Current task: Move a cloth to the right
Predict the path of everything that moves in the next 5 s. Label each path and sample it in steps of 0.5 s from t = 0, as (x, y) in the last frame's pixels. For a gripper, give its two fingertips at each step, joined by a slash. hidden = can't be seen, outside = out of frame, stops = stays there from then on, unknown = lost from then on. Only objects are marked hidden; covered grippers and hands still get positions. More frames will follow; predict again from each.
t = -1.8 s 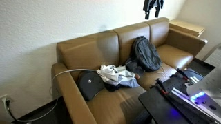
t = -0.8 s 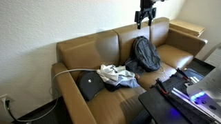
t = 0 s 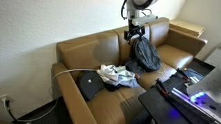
grey and white checkered cloth: (117, 76) (117, 76) (117, 76) (117, 76) (117, 76) (117, 77) (117, 77) (118, 77) (117, 77) (114, 72) (108, 63)
gripper: (140, 41)/(130, 44) (128, 55)/(119, 60) (124, 59)/(115, 62) (122, 63)/(115, 68) (117, 67)/(111, 73) (116, 68)/(109, 73) (113, 70)/(108, 76) (112, 73)/(109, 78) (110, 75)/(109, 76) (107, 63)/(106, 64) (103, 48)/(102, 49)

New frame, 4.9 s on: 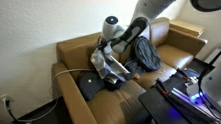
grey and white checkered cloth: (109, 66) (102, 55) (95, 43) (92, 38) (97, 36) (102, 34) (107, 35) (114, 34) (118, 33) (131, 30) (132, 32)
gripper: (103, 50)/(102, 51) (103, 50)/(102, 50) (96, 27)/(95, 27) (97, 18)/(96, 17) (101, 15)/(100, 14) (107, 14)/(107, 13) (113, 19)/(113, 18) (120, 20)/(120, 19) (124, 18)/(124, 17) (141, 19)/(141, 19) (141, 23)/(141, 22)

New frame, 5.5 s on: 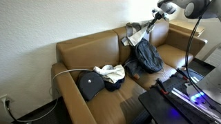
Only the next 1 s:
grey and white checkered cloth: (137, 33) (141, 36) (146, 40)
gripper: (149, 27)/(149, 26) (159, 30)/(159, 30) (157, 42)/(159, 42)

